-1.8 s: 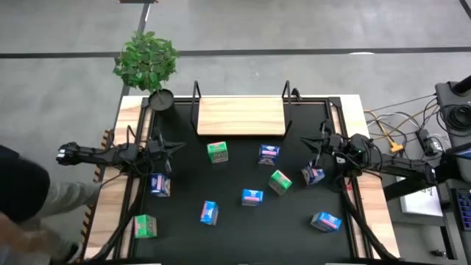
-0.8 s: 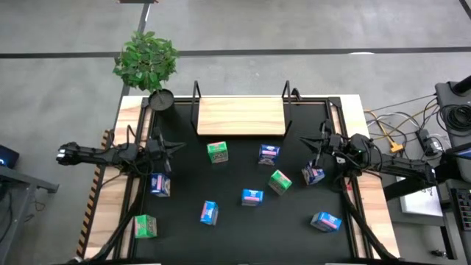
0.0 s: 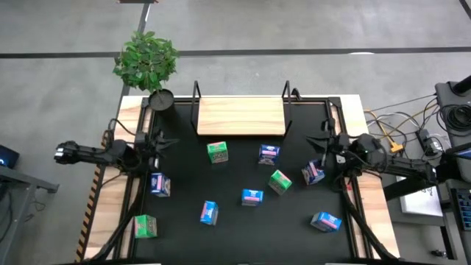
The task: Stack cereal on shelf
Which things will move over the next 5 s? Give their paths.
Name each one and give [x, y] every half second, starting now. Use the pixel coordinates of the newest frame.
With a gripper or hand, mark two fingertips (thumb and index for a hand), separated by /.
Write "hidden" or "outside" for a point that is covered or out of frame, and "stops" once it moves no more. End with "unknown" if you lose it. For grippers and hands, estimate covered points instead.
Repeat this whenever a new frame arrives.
green cereal box: [218, 152] [218, 152] [218, 152] [218, 152] [218, 152] [218, 152] [218, 152] [225, 144] [226, 120] [224, 102] [223, 100]
robot's left gripper: [181, 142]/[181, 142] [196, 145]/[196, 145] [216, 156]/[216, 156] [218, 157]/[218, 157] [219, 138]/[220, 149] [219, 139]/[220, 152] [219, 143]/[219, 152] [225, 138]/[224, 145] [225, 102]/[225, 110] [226, 99]/[226, 106] [223, 94]/[223, 101]
robot's right gripper: [298, 140]/[298, 139] [301, 134]/[301, 134] [292, 130]/[292, 129] [284, 125]/[284, 124] [283, 122]/[283, 122] stops

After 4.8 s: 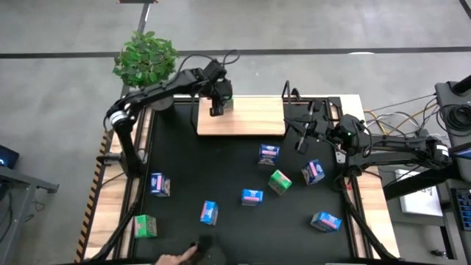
green cereal box: [224, 100] [221, 100] [221, 100] [221, 100] [219, 99] [214, 98] stops
hand on the left: [187, 263]/[197, 247] [185, 259]/[194, 241] [185, 261]/[194, 244] [187, 261]/[197, 247] [183, 261]/[194, 247] [180, 260]/[189, 246] [179, 263]/[187, 250] [182, 264]/[189, 252] stops
robot's left gripper: [225, 95]/[225, 102] [222, 93]/[223, 101] [222, 89]/[223, 99] [226, 91]/[226, 91] [222, 93]/[222, 93] [218, 93]/[218, 93] [216, 93]/[216, 93] [219, 98]/[219, 98] [220, 98]/[220, 98] [221, 96]/[221, 96] [223, 95]/[223, 95]

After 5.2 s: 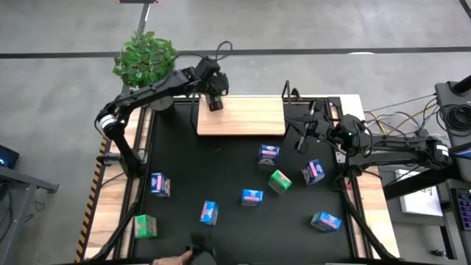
robot's left gripper: [223, 88]/[223, 88] [220, 88]/[220, 88] [220, 86]/[220, 86] [220, 91]/[220, 91] [219, 105]/[219, 105] [219, 98]/[219, 98] [220, 97]/[220, 97] [222, 96]/[222, 96] [233, 111]/[233, 111] [221, 121]/[221, 121] [218, 121]/[218, 121]
robot's right gripper: [283, 118]/[284, 118] [283, 118]/[284, 118] [283, 118]/[284, 118] [283, 118]/[284, 118] [283, 118]/[284, 118] [283, 118]/[284, 118] [283, 118]/[283, 118] [283, 118]/[283, 118] [276, 134]/[276, 133] [263, 144]/[263, 144] [270, 151]/[270, 149]

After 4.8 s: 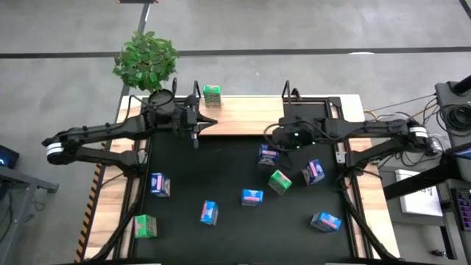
dark blue cereal box: [269, 155] [268, 155] [268, 155] [268, 155] [257, 131] [245, 107] [241, 97] stops
hand on the right: outside outside outside outside outside [293, 262]/[280, 247] [295, 254]/[277, 237] [295, 251]/[276, 230] [299, 255]/[279, 234] [286, 262]/[274, 254] [284, 264]/[275, 259]
robot's right gripper: [267, 149]/[267, 149] [268, 154]/[269, 146] [270, 156]/[271, 145] [269, 154]/[270, 148] [258, 138]/[259, 132] [245, 105]/[245, 100] [242, 93]/[243, 89] [243, 95]/[243, 88] [243, 93]/[243, 85] [239, 105]/[239, 101] [245, 102]/[245, 101]

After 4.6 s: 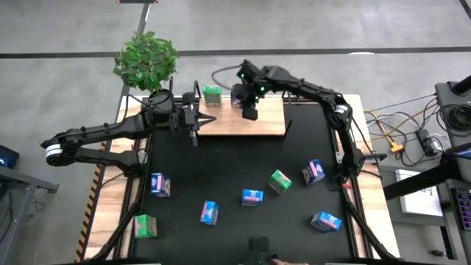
green cereal box: [280, 182] [280, 182] [280, 182] [280, 182] [280, 182] [280, 182] [280, 182] [280, 182] [280, 183] [279, 184] [270, 167]
robot's right gripper: [240, 106]/[240, 104] [246, 101]/[246, 101] [245, 99]/[245, 98] [248, 118]/[248, 118] [258, 151]/[258, 150] [276, 170]/[283, 162] [279, 179]/[287, 169] [278, 183]/[286, 173] [277, 185]/[284, 175] [277, 182]/[282, 176] [278, 175]/[281, 170]

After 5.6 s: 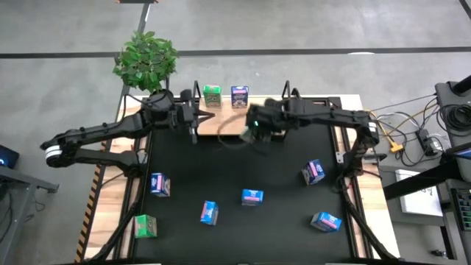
green cereal box: [251, 132] [232, 116] [229, 116] [226, 115] [226, 115] [224, 114] [218, 111] [214, 109] [211, 108] stops
robot's right gripper: [255, 132]/[257, 126] [235, 113]/[235, 107] [230, 114]/[231, 107] [230, 114]/[231, 105] [242, 116]/[242, 109] [235, 118]/[235, 118] [224, 114]/[224, 114] [222, 106]/[222, 106] [220, 103]/[220, 103] [223, 108]/[223, 108] [217, 108]/[217, 108]

